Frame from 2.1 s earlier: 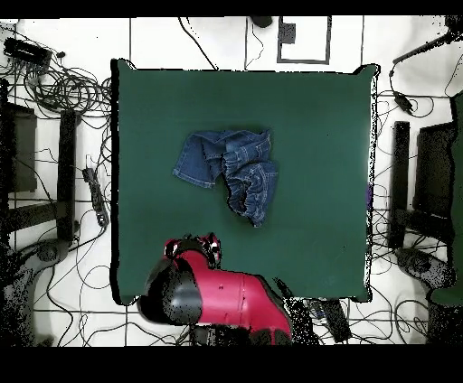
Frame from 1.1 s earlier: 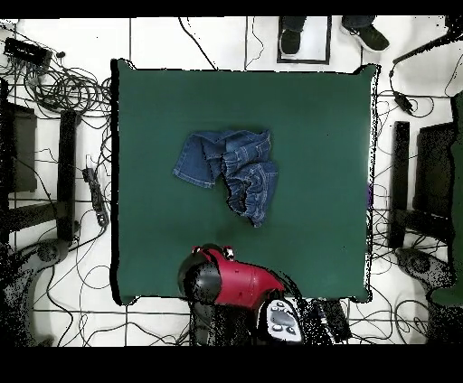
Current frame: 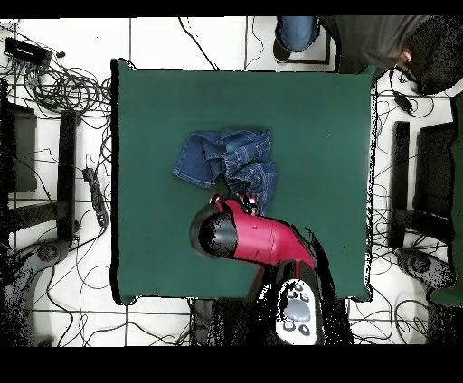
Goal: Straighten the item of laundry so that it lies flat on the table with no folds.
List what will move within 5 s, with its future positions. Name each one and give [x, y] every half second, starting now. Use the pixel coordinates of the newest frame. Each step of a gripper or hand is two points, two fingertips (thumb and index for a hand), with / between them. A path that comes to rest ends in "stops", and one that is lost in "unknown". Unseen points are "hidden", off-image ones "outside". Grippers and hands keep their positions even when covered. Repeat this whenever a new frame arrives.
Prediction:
robot gripper: [224, 201]/[245, 205] [232, 181]/[255, 184] [246, 173]/[268, 177] [245, 181]/[265, 185] [242, 186]/[264, 189] [236, 189]/[259, 192] [229, 191]/[252, 194] [226, 191]/[248, 194] [226, 191]/[246, 194] [226, 196]/[244, 198] [226, 197]/[244, 199]
human hand: outside outside [390, 51]/[388, 74] outside outside [453, 41]/[461, 40] outside outside outside outside outside

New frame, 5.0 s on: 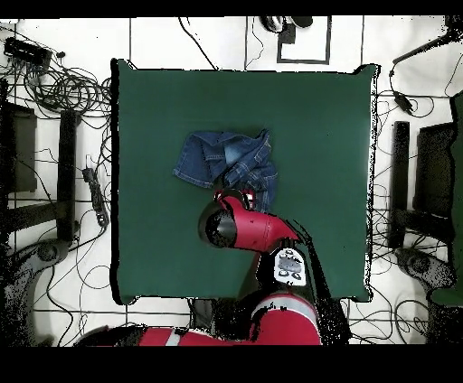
blue jeans: [231, 169] [231, 169] [231, 170] [230, 171] [226, 174] [218, 180] [194, 188] [162, 195] [134, 199] [104, 214] [74, 238]
robot gripper: [226, 197]/[244, 199] [232, 197]/[238, 198] [231, 198]/[236, 199] [229, 202]/[234, 203] [221, 210]/[226, 212] [200, 217]/[205, 219] [164, 223]/[169, 225] [126, 228]/[131, 231] [96, 233]/[101, 237] [59, 248]/[64, 253] [28, 278]/[32, 283]

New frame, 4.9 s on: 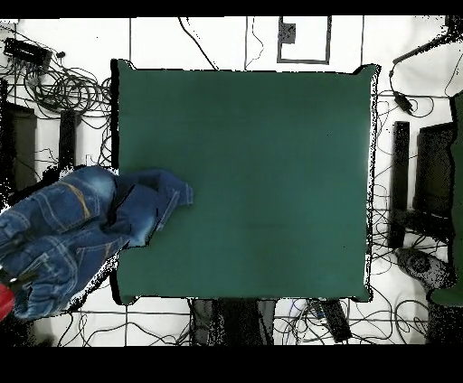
blue jeans: [76, 234] [65, 249] [59, 254] [54, 265] [55, 258] [54, 244] [32, 241] [33, 220] [35, 205] [40, 178] [40, 157]
robot gripper: [34, 273]/[38, 278] [10, 294]/[14, 299] outside outside outside outside outside outside outside outside outside

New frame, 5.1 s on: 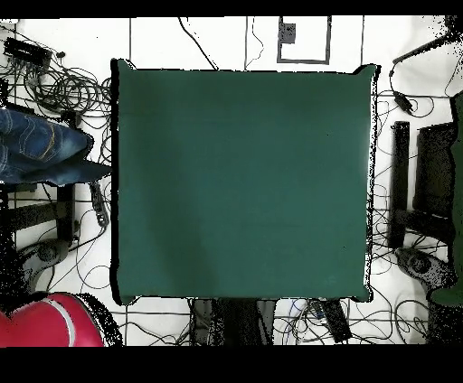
blue jeans: [41, 150] [40, 152] [44, 151] [52, 147] [60, 147] [71, 143] [86, 141] [101, 141] [114, 139] [129, 137] [143, 136]
robot gripper: outside outside outside outside [26, 155]/[26, 160] [48, 150]/[48, 155] [75, 147]/[75, 151] [100, 145]/[100, 149] [120, 141]/[120, 145] [143, 137]/[143, 142] [167, 133]/[167, 138]

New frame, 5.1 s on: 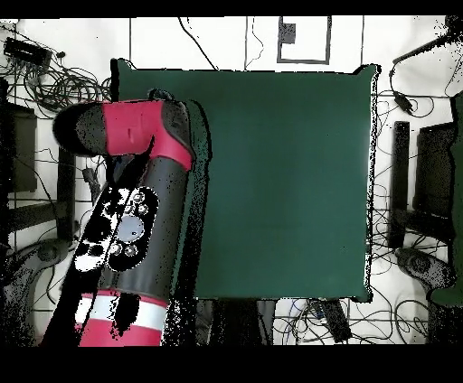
blue jeans: [145, 136] [154, 138] [162, 143] [171, 148] [181, 150] [186, 152] [188, 152] [192, 153] [205, 155] [217, 157] [223, 159]
robot gripper: [169, 133]/[169, 137] [185, 134]/[185, 138] [205, 139]/[205, 144] [227, 147]/[227, 151] [250, 151]/[250, 156] [261, 153]/[261, 158] [263, 154]/[263, 159] [270, 155]/[270, 160] [293, 160]/[293, 164] [311, 165]/[312, 170] [322, 170]/[323, 175]

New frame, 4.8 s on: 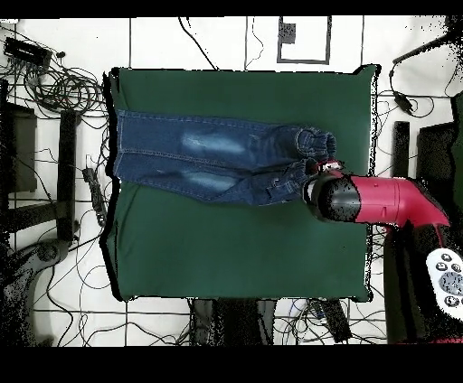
robot gripper: [318, 168]/[319, 173] [324, 170]/[326, 177] [320, 166]/[324, 180] [305, 152]/[311, 171] [288, 132]/[293, 151] [274, 124]/[279, 143] [259, 131]/[264, 147] [254, 142]/[259, 158] [256, 150]/[261, 165] [263, 158]/[268, 175] [277, 162]/[282, 179]

